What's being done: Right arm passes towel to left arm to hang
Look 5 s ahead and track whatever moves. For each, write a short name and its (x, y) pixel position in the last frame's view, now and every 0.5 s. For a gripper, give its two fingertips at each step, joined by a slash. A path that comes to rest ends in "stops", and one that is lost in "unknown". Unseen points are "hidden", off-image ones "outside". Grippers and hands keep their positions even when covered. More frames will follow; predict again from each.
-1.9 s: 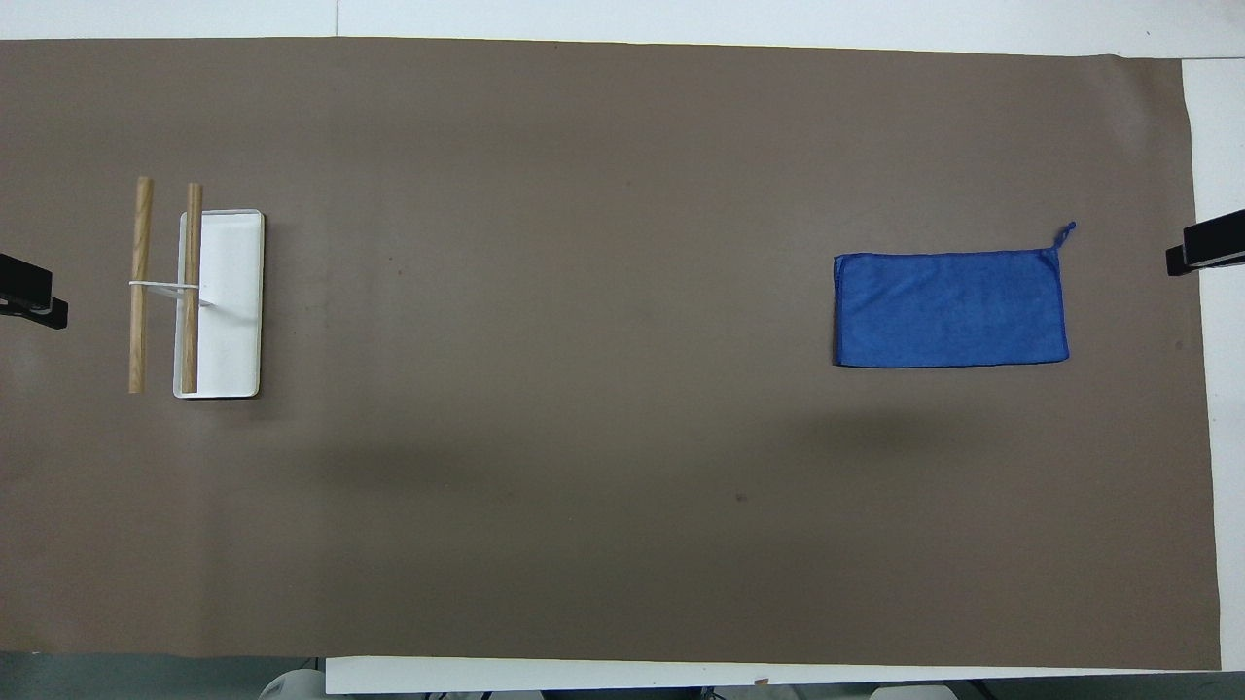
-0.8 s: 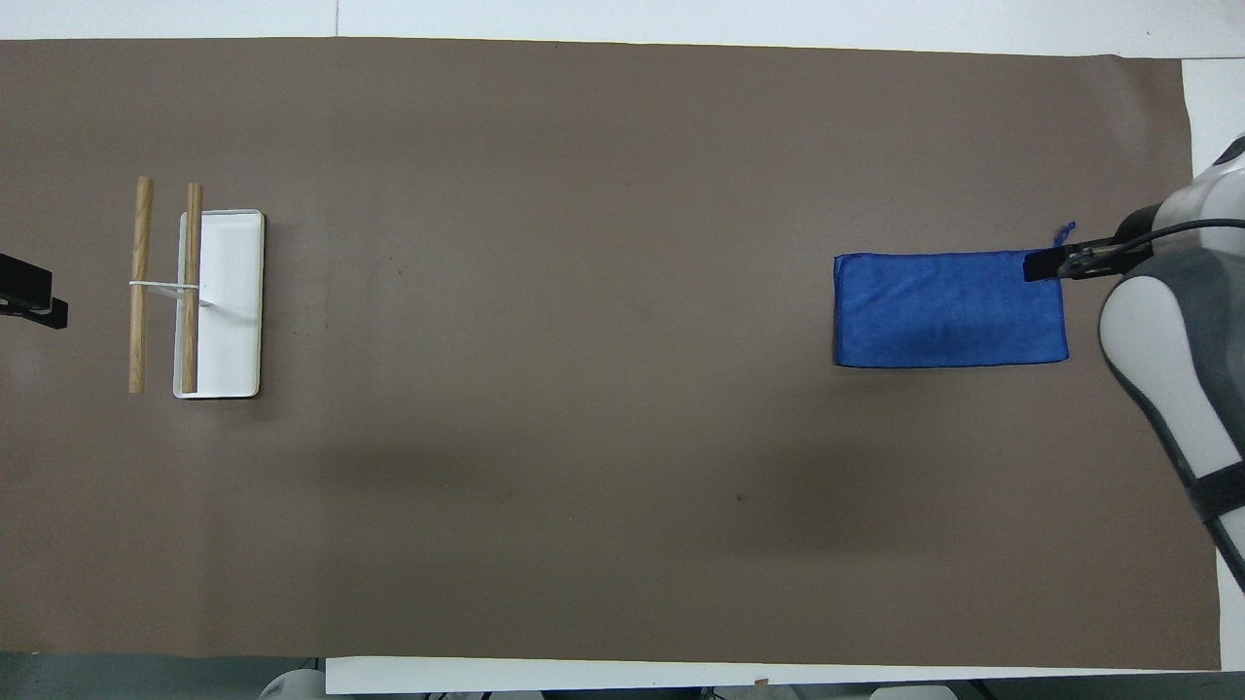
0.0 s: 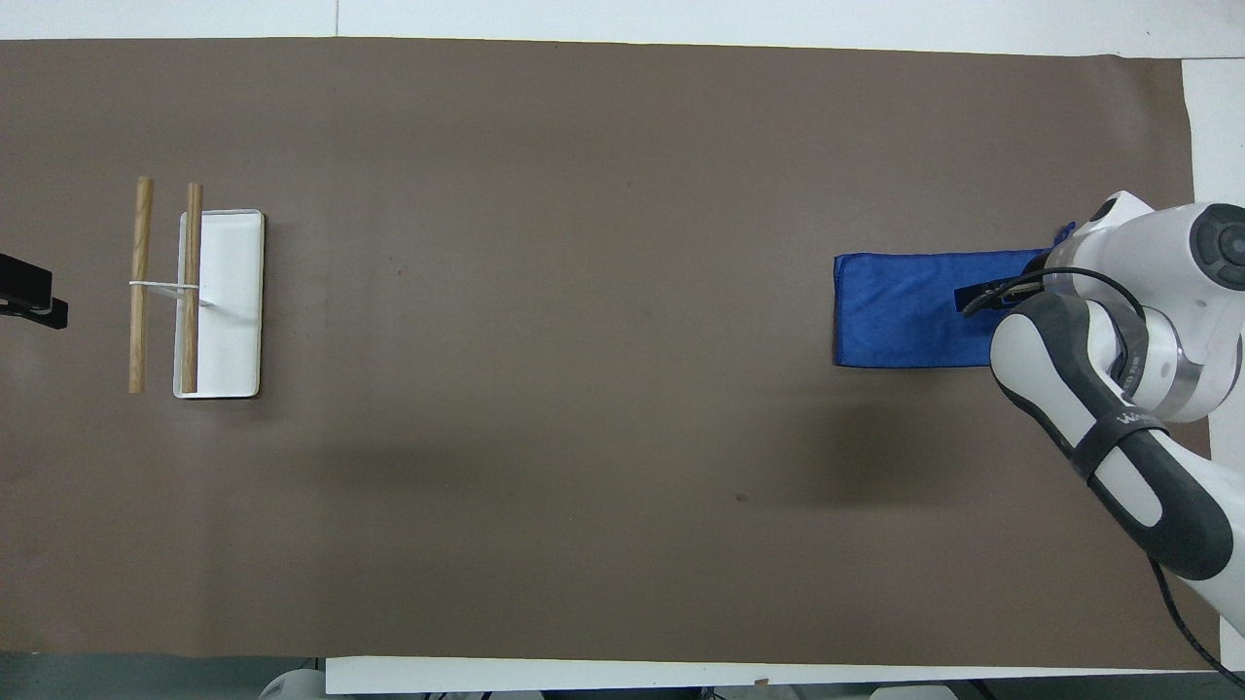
blue towel: (951, 309) (950, 309) (938, 310) (874, 321) (722, 331) (538, 326) (417, 317) (353, 314) (342, 312) stops
robot's left gripper: (53, 311)/outside (53, 311)/outside (53, 311)/outside (53, 311)/outside (53, 311)/outside (93, 271)/(5, 335) (182, 263)/(155, 362) (261, 263)/(260, 362) (287, 275)/(286, 367) (297, 305)/(297, 367) (302, 335)/(302, 338)
robot's right gripper: (1025, 292)/(958, 300) (1003, 301)/(958, 308) (970, 301)/(968, 302) (911, 297)/(908, 297) (725, 307)/(722, 304) (563, 293)/(561, 290) (433, 281)/(432, 277) (388, 287)/(388, 283) stops

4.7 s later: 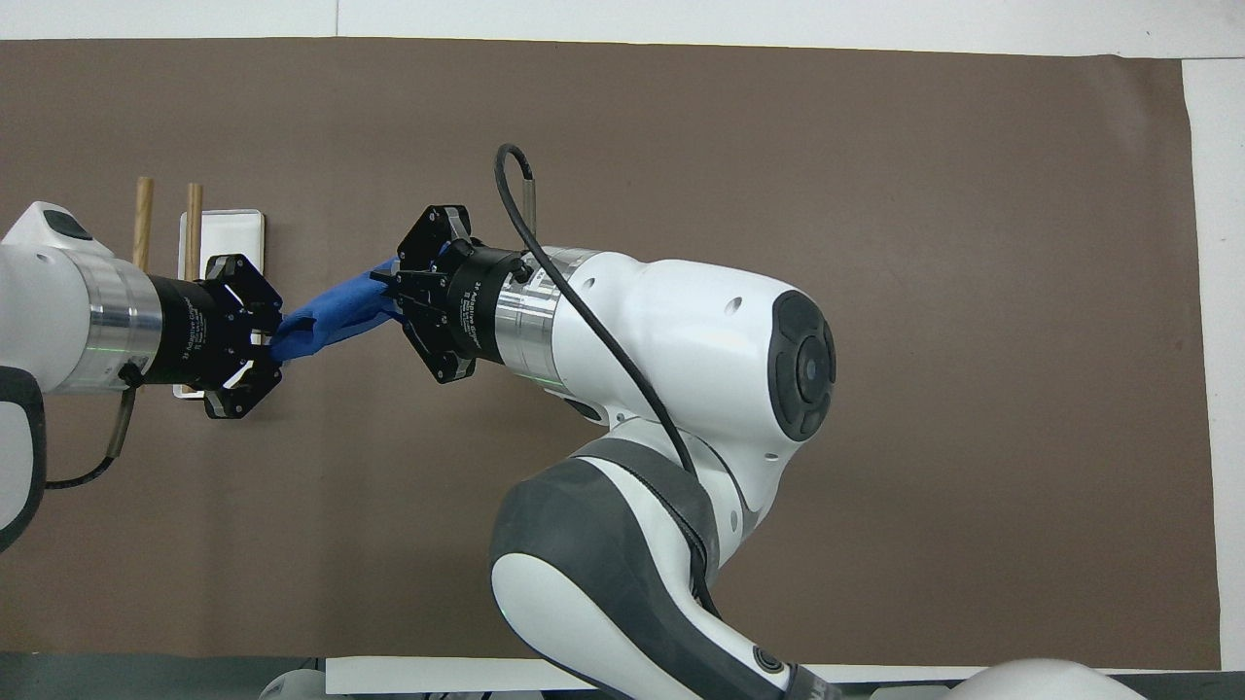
blue towel: (340, 313) (340, 314) (351, 333) (308, 346) (297, 330) (265, 323) (206, 302) (187, 288) (165, 260) (143, 257) (153, 264)
robot's left gripper: (302, 325)/(302, 348) (301, 334)/(301, 337) (299, 330)/(299, 333) (292, 308)/(292, 311) (216, 296)/(215, 298) (184, 293)/(183, 295) (147, 250)/(146, 252) (94, 234)/(93, 236) (58, 201)/(57, 203) (9, 196)/(9, 198) (18, 217)/(17, 219)
robot's right gripper: (385, 282)/(384, 278) (385, 282)/(384, 278) (386, 291)/(384, 268) (470, 319)/(430, 234) (777, 295)/(704, 262) (1014, 260)/(933, 245) (1217, 239)/(1118, 227) outside/(1187, 260) outside/(1158, 255) stops

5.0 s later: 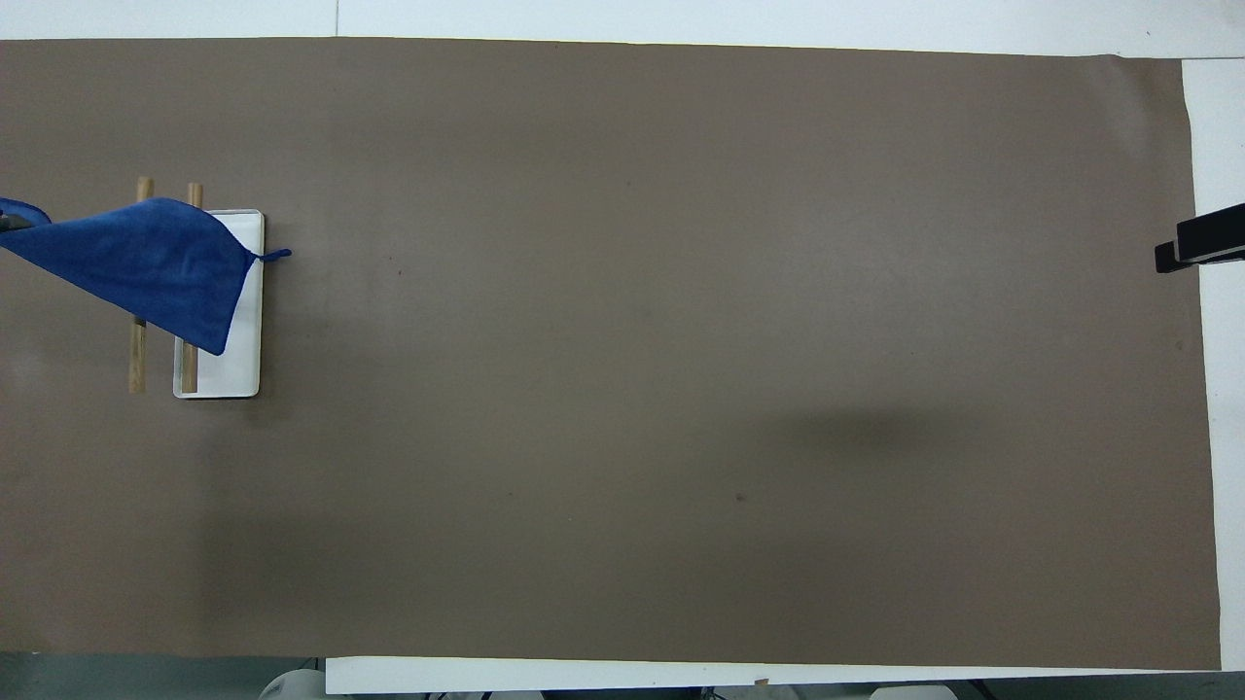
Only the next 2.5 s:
blue towel: (154, 264) (157, 272) (179, 274) (191, 274) stops
robot's left gripper: (19, 218)/(18, 220) (19, 243)/(17, 245) (11, 238)/outside outside outside (67, 307)/outside

